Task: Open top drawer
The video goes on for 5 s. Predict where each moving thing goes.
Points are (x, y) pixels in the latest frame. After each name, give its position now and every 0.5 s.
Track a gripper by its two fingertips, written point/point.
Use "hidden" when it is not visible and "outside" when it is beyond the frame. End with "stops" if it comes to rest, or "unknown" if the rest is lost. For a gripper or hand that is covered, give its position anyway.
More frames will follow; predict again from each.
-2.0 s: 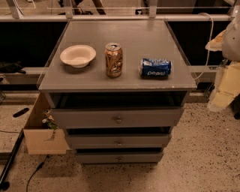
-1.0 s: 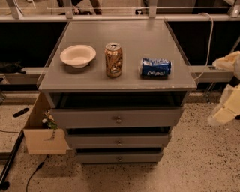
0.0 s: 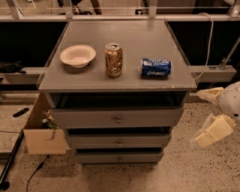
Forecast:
robot gripper with yellow fingers: (197, 93)/(192, 143) (188, 103)/(180, 151) (185, 109)/(173, 152) (182, 106)/(166, 145) (179, 104)/(162, 143) (174, 102)/(156, 137) (171, 101)/(152, 134) (164, 99)/(146, 131) (160, 99)/(141, 130) (158, 99)/(139, 129) (158, 97)/(138, 126)

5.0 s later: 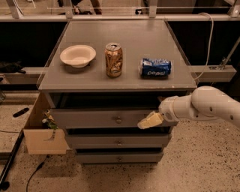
robot gripper with yellow fingers: (158, 97)/(138, 126) (158, 97)/(138, 125) (153, 99)/(138, 122) (150, 102)/(142, 114) (148, 103)/(143, 112) (147, 104)/(143, 112) (147, 104)/(144, 112) (148, 104)/(144, 113) (148, 105)/(144, 113) stops

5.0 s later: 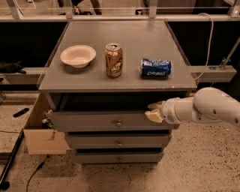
robot gripper with yellow fingers: (148, 107)/(145, 113) (147, 107)/(144, 113) (152, 103)/(140, 122) (157, 100)/(137, 130) (157, 101)/(137, 132) (154, 103)/(139, 124) (151, 106)/(142, 119) (151, 107)/(142, 119) (151, 108)/(144, 119) (151, 110)/(145, 120) (151, 112)/(146, 121)

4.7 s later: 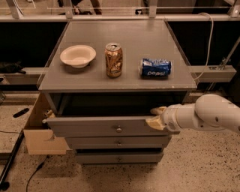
robot gripper with yellow fingers: (151, 111)/(145, 120) (150, 112)/(146, 121) (150, 112)/(146, 121) (150, 112)/(146, 121) (151, 112)/(141, 128) (154, 111)/(142, 127) (154, 113)/(145, 126) (152, 116)/(148, 126) (152, 118)/(149, 127) stops

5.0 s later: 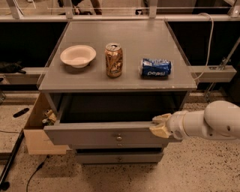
gray top drawer: (118, 121) (118, 121) (118, 121) (118, 121) (118, 123) (118, 125) stops
robot gripper with yellow fingers: (152, 120)/(150, 128) (156, 117)/(145, 136) (157, 115)/(144, 139) (157, 117)/(145, 137) (156, 124)/(149, 136) (155, 128)/(152, 137) (159, 135)/(157, 142) (166, 150)/(166, 155) (179, 170)/(179, 177) (178, 169)/(178, 176) (173, 155)/(171, 170)

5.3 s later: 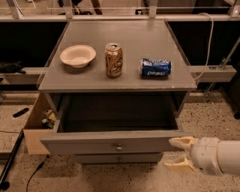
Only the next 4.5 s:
gray top drawer: (118, 126) (118, 126) (118, 126) (118, 127) (117, 128) (117, 131) (117, 134) stops
robot gripper with yellow fingers: (169, 141)/(164, 164) (162, 124)/(152, 165) (156, 121)/(146, 162) (152, 125)/(145, 155) (149, 131)/(146, 146) (150, 136)/(147, 150) (151, 141)/(149, 155) (152, 139)/(148, 156) (153, 134)/(148, 159) (155, 131)/(147, 162)

